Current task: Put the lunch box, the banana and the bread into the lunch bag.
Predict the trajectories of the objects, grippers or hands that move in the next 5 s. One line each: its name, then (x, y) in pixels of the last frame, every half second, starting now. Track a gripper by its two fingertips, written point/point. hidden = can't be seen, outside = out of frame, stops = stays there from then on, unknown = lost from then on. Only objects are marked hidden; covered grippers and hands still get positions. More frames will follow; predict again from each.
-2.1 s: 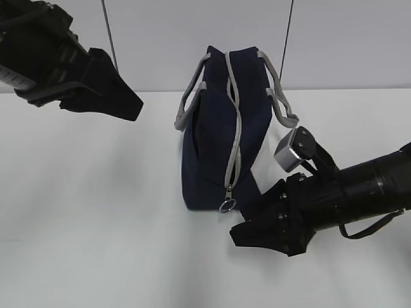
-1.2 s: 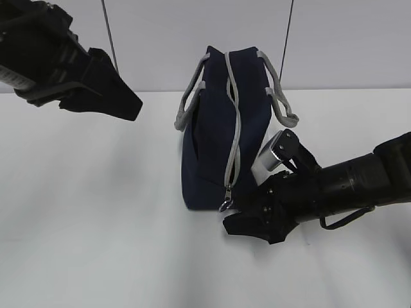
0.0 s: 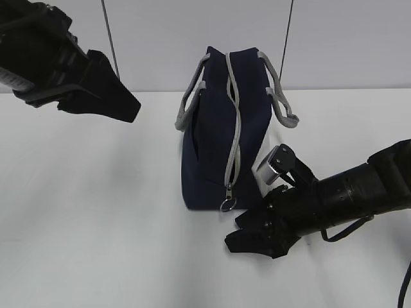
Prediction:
robot's left gripper: (113, 106)/(135, 112) (113, 106)/(135, 112) (113, 106)/(135, 112) (112, 106)/(134, 112) (112, 107)/(133, 113) (110, 109)/(132, 116) (110, 109)/(131, 116) stops
robot's right gripper: (230, 247)/(238, 227) (228, 237)/(235, 218) (228, 227)/(237, 209) (227, 221)/(236, 203) (224, 223)/(234, 206) (216, 225)/(225, 207) (216, 219)/(225, 203) (221, 213)/(223, 210) (230, 213)/(230, 213) (238, 211)/(238, 211) (238, 172)/(238, 172)

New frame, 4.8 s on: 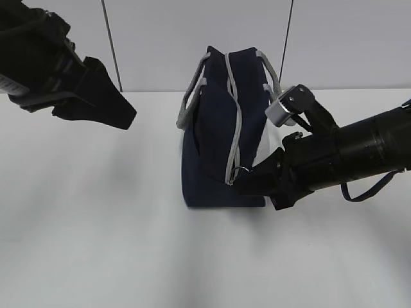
navy lunch bag with gray handles: (227, 126) (225, 120) (225, 117) (225, 115) (225, 114) (225, 114) (231, 113) (230, 124) (228, 135) (227, 141) (226, 142)
robot's left gripper: (109, 112)/(130, 119) (109, 110)/(131, 117) (121, 103)/(141, 111) (168, 112)/(187, 120) (187, 107)/(206, 114) (196, 109)/(212, 116) (216, 114)/(216, 114) (216, 146)/(216, 147) (215, 152)/(216, 152) (214, 164)/(215, 165) (194, 131)/(211, 116)
robot's right gripper: (238, 190)/(238, 190) (232, 140)/(232, 140) (227, 94)/(227, 94) (234, 55)/(234, 55) (232, 54)/(232, 54) (232, 54)/(232, 54) (231, 53)/(231, 53) (234, 43)/(234, 43) (230, 52)/(230, 52) (225, 52)/(225, 52) (228, 55)/(228, 55)

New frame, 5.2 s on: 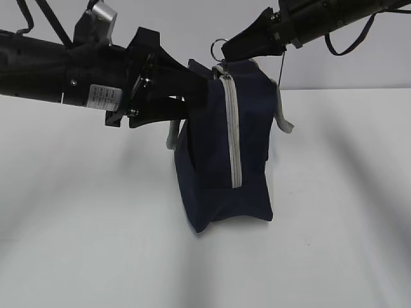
navy lunch bag with gray handles: (226, 142) (226, 143) (227, 144) (228, 147) (230, 151) (230, 157) (225, 166) (211, 163) (200, 163) stops
robot's left gripper: (192, 109)/(206, 90) (186, 102)/(200, 85) (199, 105)/(211, 92) (207, 113)/(207, 113) (211, 133)/(211, 132) (212, 154)/(212, 154) (201, 152)/(201, 152) (156, 133)/(177, 112) (146, 75)/(163, 41) (150, 65)/(169, 42) (178, 89)/(195, 71)
robot's right gripper: (228, 55)/(228, 55) (228, 55)/(228, 55) (228, 55)/(228, 55) (227, 60)/(227, 60) (224, 52)/(224, 52) (215, 51)/(215, 51) (211, 70)/(211, 70) (212, 65)/(212, 65) (214, 60)/(214, 60) (216, 64)/(216, 64) (219, 68)/(219, 68)

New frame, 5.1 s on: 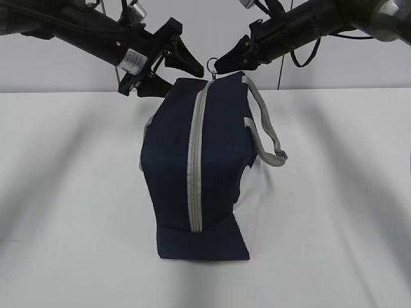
robot's left gripper: (183, 93)/(201, 75) (198, 93)/(200, 91) (206, 90)/(207, 89) (205, 75)/(205, 75) (205, 76)/(205, 75) (195, 81)/(214, 65) (137, 63)/(162, 54) (71, 21)/(103, 16) (8, 49)/(43, 43) outside outside
robot's right gripper: (219, 68)/(219, 68) (220, 69)/(220, 69) (218, 90)/(218, 90) (226, 102)/(226, 102) (227, 101)/(228, 100) (220, 58)/(232, 57) (237, 39)/(255, 45) (260, 48)/(281, 57) (341, 79)/(370, 83) outside outside

